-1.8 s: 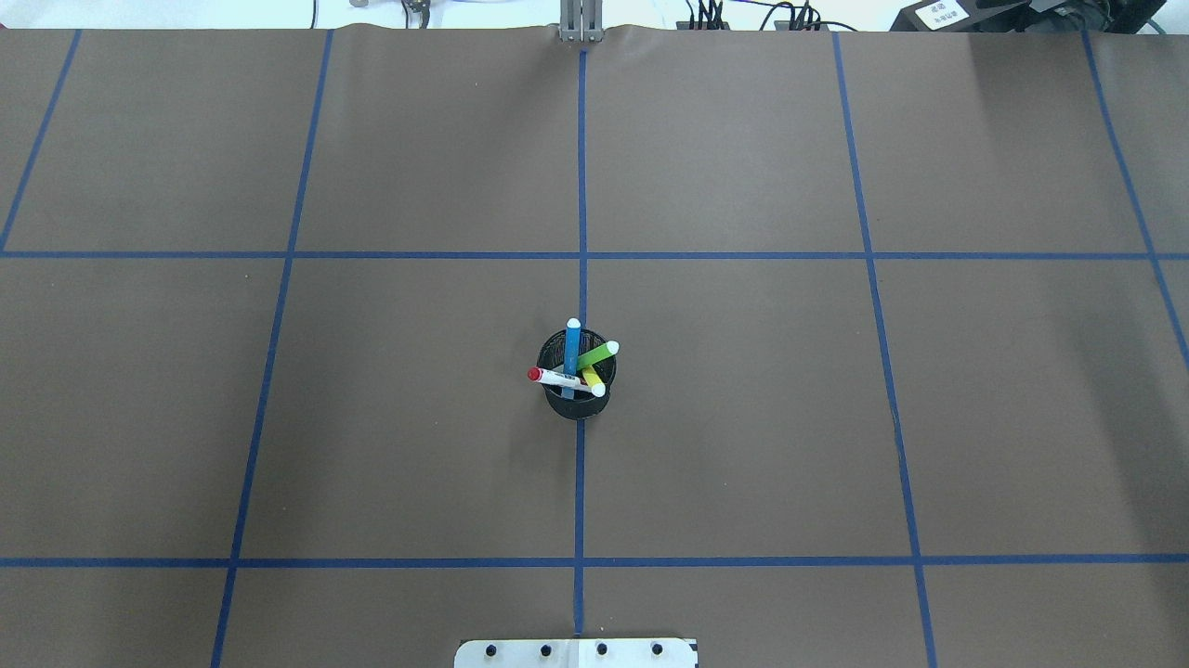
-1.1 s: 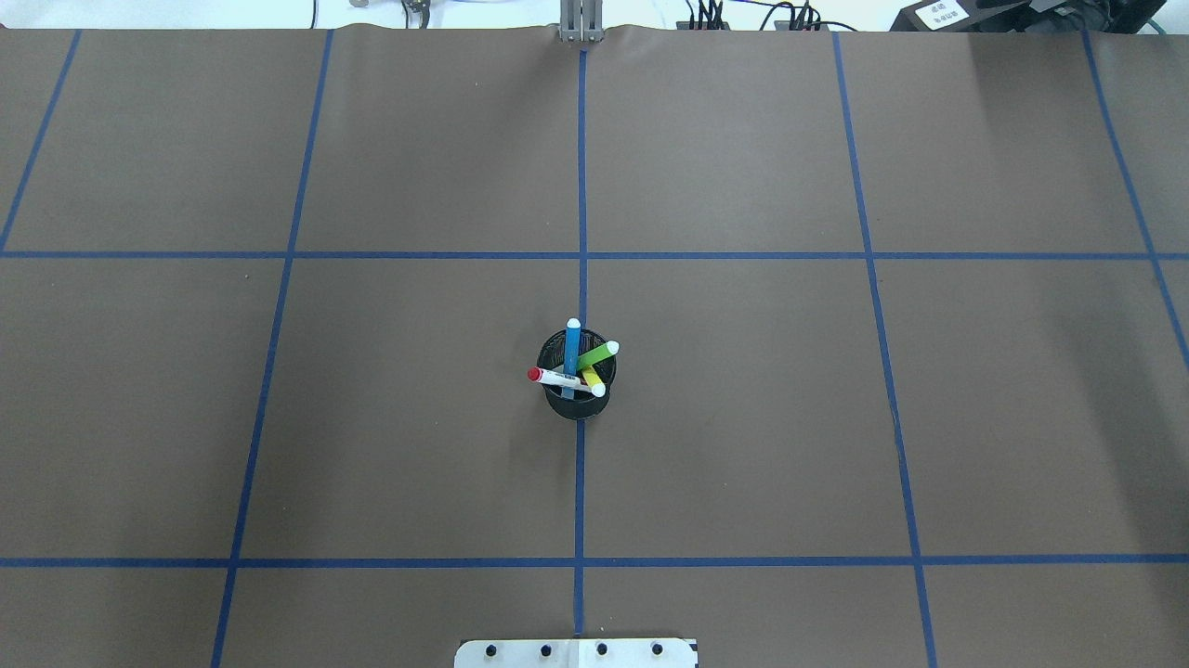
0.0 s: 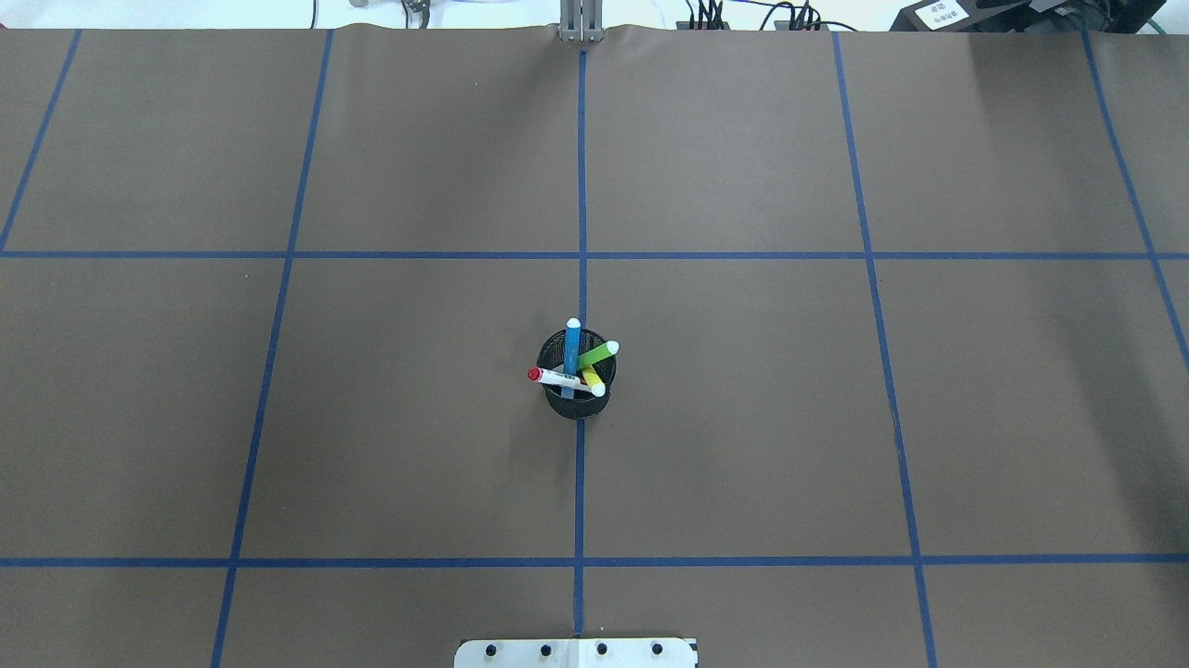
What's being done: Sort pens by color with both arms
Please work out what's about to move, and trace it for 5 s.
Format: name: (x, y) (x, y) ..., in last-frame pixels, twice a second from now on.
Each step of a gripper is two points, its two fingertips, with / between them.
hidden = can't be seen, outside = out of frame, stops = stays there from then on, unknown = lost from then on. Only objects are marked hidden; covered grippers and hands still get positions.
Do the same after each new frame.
robot's left gripper: outside outside (77, 113)/(142, 142) (246, 172)/(323, 199) (384, 261)/(472, 269) (520, 297)/(604, 297) (550, 313)/(622, 314) (553, 312)/(606, 318) (558, 314)/(598, 318) (552, 318)/(589, 322) (555, 319)/(586, 322)

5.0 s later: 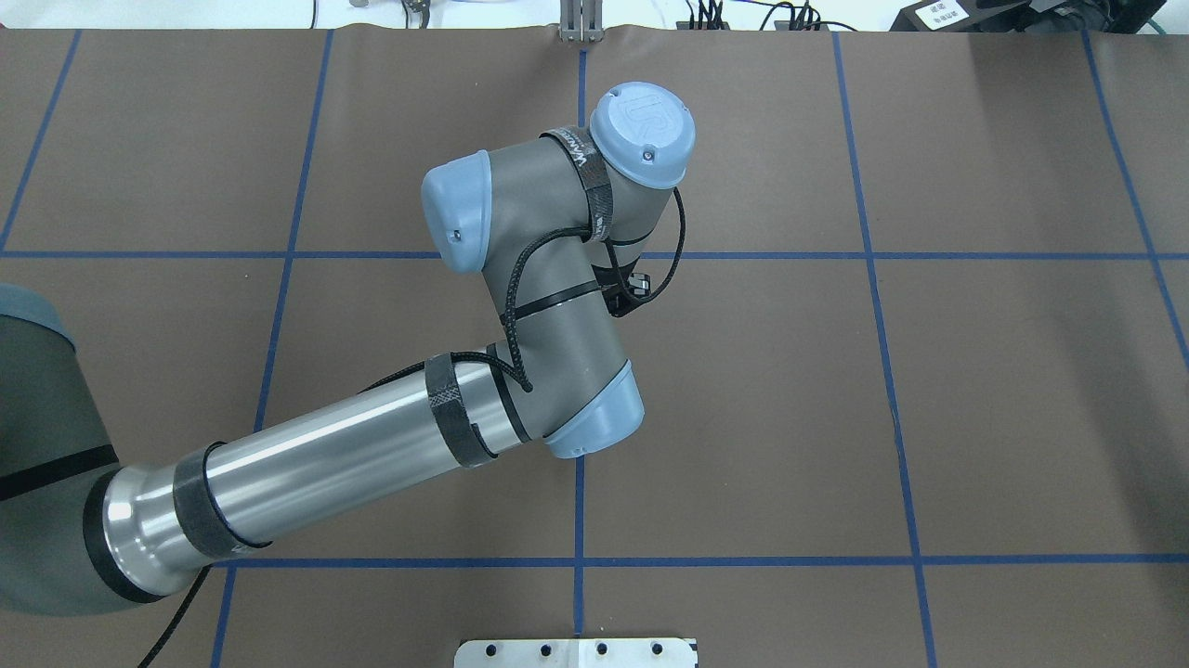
blue highlighter: hidden hidden hidden hidden hidden hidden hidden (559, 354) (576, 325) (596, 289) hidden
green highlighter: hidden hidden hidden (593, 356) (593, 356) (593, 356) (593, 356) (576, 375) (574, 377) (572, 379) hidden
robot's left gripper: (555, 319)/(587, 322) (559, 319)/(590, 322) (560, 320)/(589, 323) (556, 323)/(581, 326) (556, 324)/(578, 326) (554, 326)/(576, 328) (558, 326)/(573, 328) (555, 327)/(570, 329) (557, 316)/(574, 318) (588, 241)/(606, 243) (640, 145)/(658, 146)

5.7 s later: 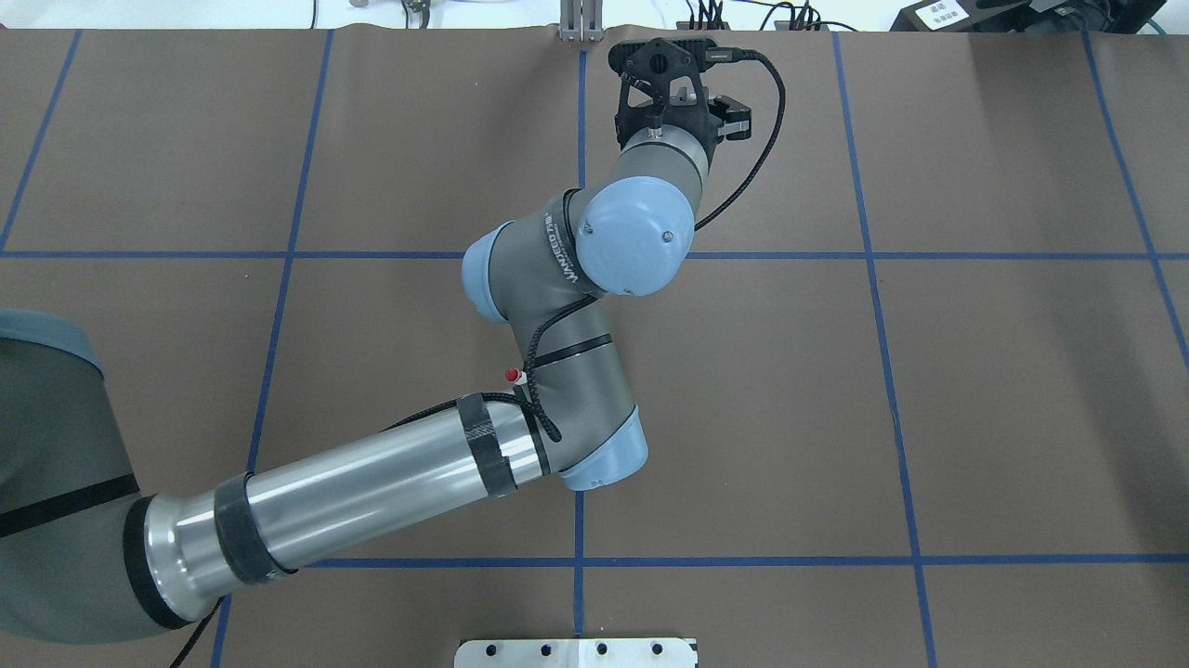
robot's left gripper: (685, 96)/(700, 96) (672, 113)/(686, 113) (661, 132)/(674, 132) (676, 145)/(692, 145) (690, 150)/(722, 151) (726, 153)/(776, 158) (731, 173)/(810, 189) (679, 209)/(764, 232) (522, 211)/(606, 248) (375, 174)/(450, 219) (271, 154)/(335, 205)
robot's right gripper: outside outside outside outside outside outside outside outside (1184, 187)/outside (934, 181)/(1009, 199) (719, 223)/(804, 245)

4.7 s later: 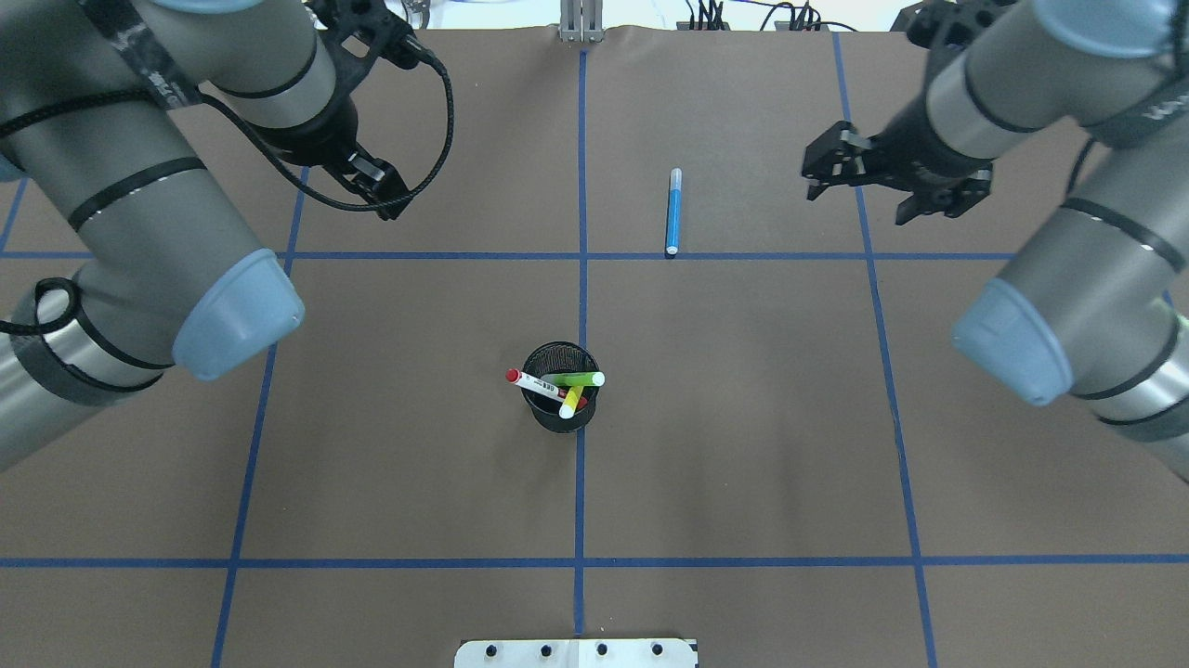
robot's left gripper: (322, 161)/(390, 210) (235, 154)/(294, 205) (198, 152)/(257, 201) (181, 152)/(239, 198) (175, 147)/(234, 193) stops
robot's right gripper: (816, 194)/(897, 216) (651, 239)/(735, 260) (522, 272)/(598, 288) (472, 328)/(546, 342) (485, 359)/(538, 368) (497, 369)/(527, 374) (499, 377)/(526, 382) (504, 380)/(530, 385) (510, 383)/(531, 387) (515, 383)/(529, 385) (519, 365)/(534, 368)

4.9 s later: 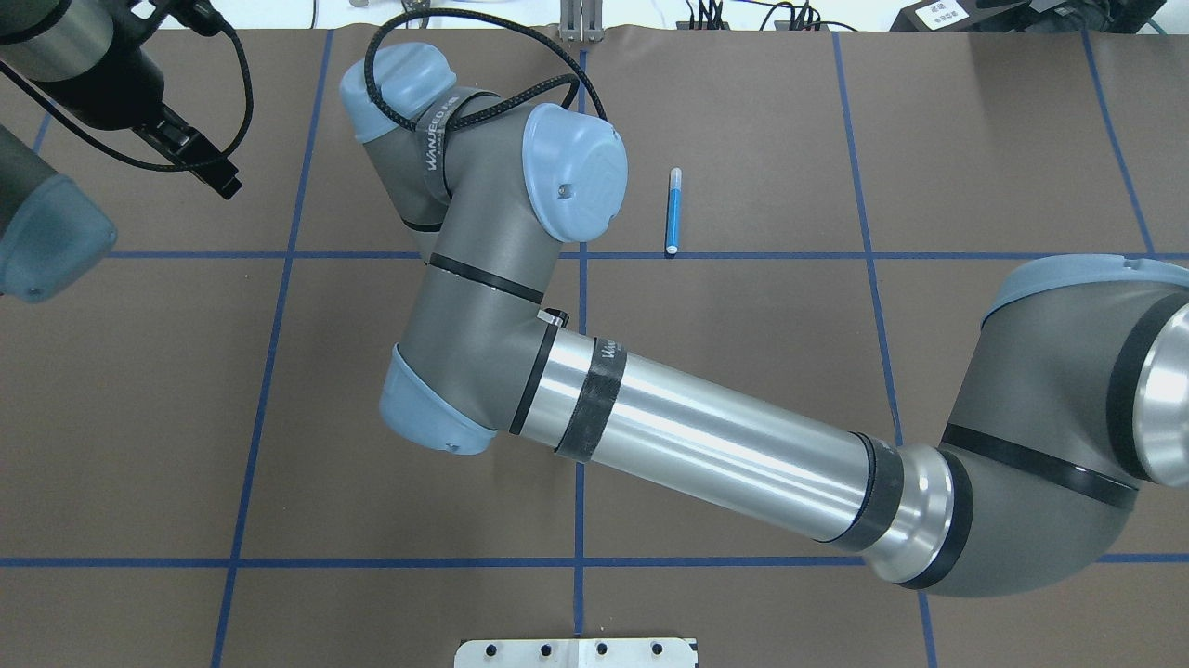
white marker with red cap: hidden hidden hidden hidden (609, 134) (602, 154) (597, 180) (603, 194) (606, 204) hidden (611, 210)
robot's left gripper: (172, 146)/(232, 191) (174, 147)/(234, 192) (176, 148)/(235, 192) (176, 149)/(236, 193) (178, 152)/(237, 196) (181, 154)/(241, 197) (186, 153)/(245, 195) (187, 153)/(245, 195) (187, 152)/(246, 194) (196, 149)/(259, 188) (268, 162)/(337, 193)
robot's right gripper: (518, 375)/(533, 378) (524, 301)/(541, 304) (546, 206)/(564, 209) (573, 149)/(590, 152) (588, 140)/(603, 142) (591, 164)/(604, 166) (586, 196)/(600, 198) (588, 200)/(600, 202) (567, 194)/(614, 201) (561, 162)/(628, 173) (618, 139)/(688, 151)

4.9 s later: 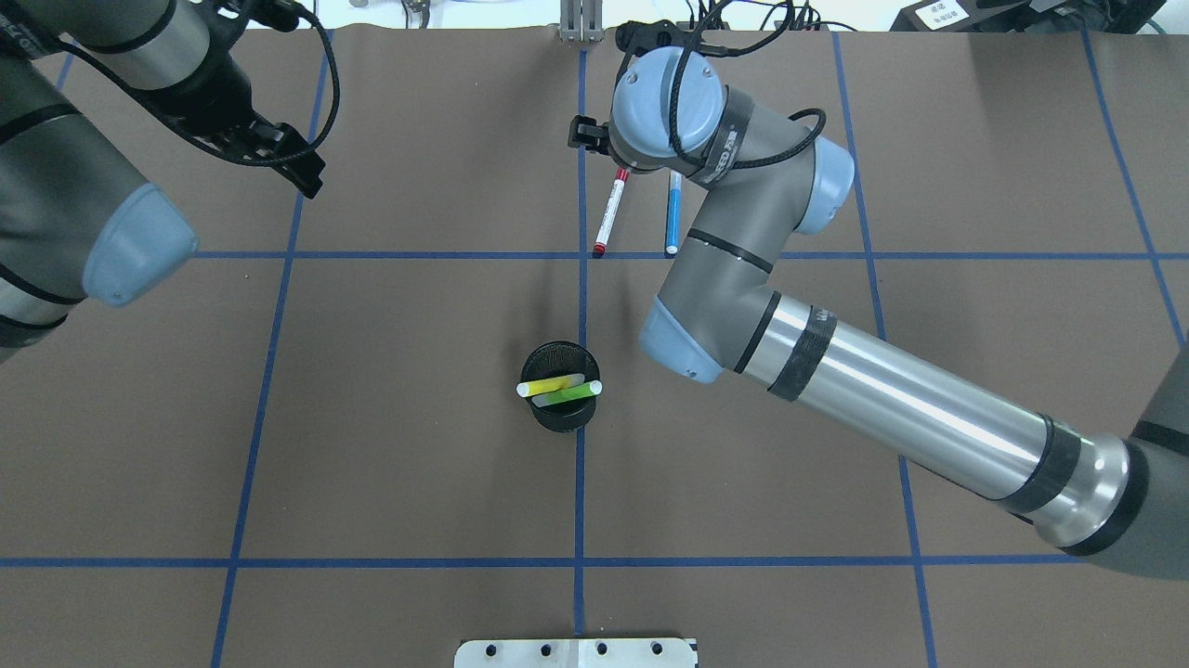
robot's left gripper: (246, 158)/(314, 191) (339, 190)/(415, 210) (414, 265)/(490, 287) (462, 333)/(543, 342) (555, 358)/(635, 341) (581, 370)/(649, 337) (569, 375)/(625, 348) (559, 380)/(603, 361) (566, 389)/(607, 371) (572, 389)/(599, 377) (577, 391)/(598, 382)
robot's right gripper: (598, 145)/(666, 157) (694, 121)/(768, 128) (809, 127)/(882, 125) (859, 138)/(931, 132) (863, 139)/(935, 132) (867, 137)/(938, 128) (873, 135)/(945, 124) stops

